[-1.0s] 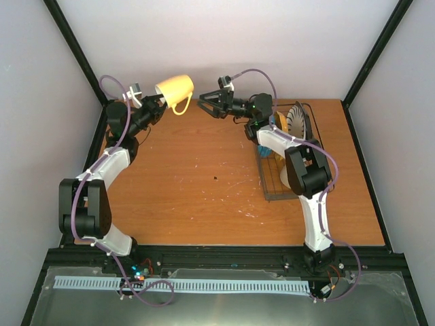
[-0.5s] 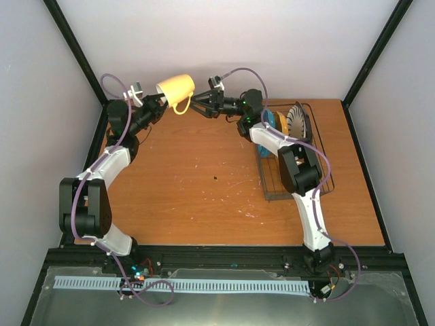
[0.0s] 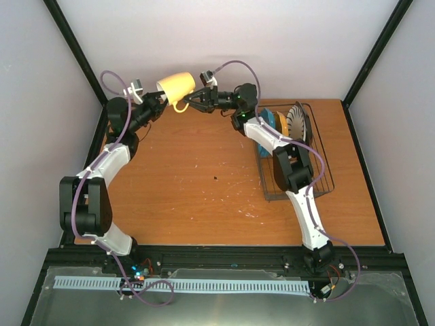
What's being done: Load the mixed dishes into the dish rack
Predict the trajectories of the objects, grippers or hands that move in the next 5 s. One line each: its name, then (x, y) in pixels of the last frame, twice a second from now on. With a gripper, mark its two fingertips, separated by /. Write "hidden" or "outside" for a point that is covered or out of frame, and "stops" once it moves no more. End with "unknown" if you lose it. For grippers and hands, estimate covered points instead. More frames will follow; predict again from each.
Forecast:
yellow mug: (177, 90) (180, 87) (203, 72) (248, 87) (281, 127) (286, 147) (283, 160) (274, 168) (274, 172) stops
robot's left gripper: (172, 93)/(172, 92) (172, 92)/(174, 87) (160, 85)/(174, 78) (134, 96)/(155, 91) (138, 112)/(157, 107) (137, 121)/(157, 116) (136, 123)/(156, 119) (135, 126)/(156, 122) stops
robot's right gripper: (184, 99)/(183, 101) (185, 99)/(184, 100) (201, 86)/(201, 87) (254, 97)/(256, 97) (291, 141)/(294, 141) (290, 161)/(293, 161) (288, 170)/(291, 170) (278, 174)/(280, 174) (279, 179)/(282, 179) (277, 180)/(281, 179) (275, 178)/(287, 176)

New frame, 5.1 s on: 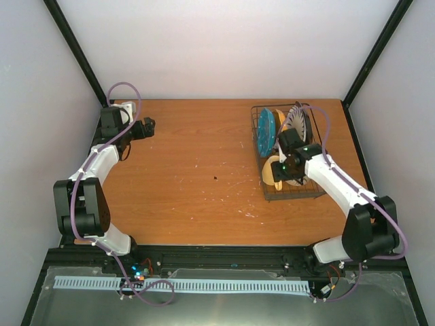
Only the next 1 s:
robot's left gripper: (133, 126)/(154, 122) (117, 85)/(142, 83) (126, 87)/(148, 84)
robot's right gripper: (275, 175)/(288, 173) (279, 107)/(298, 107) (264, 100)/(282, 101)

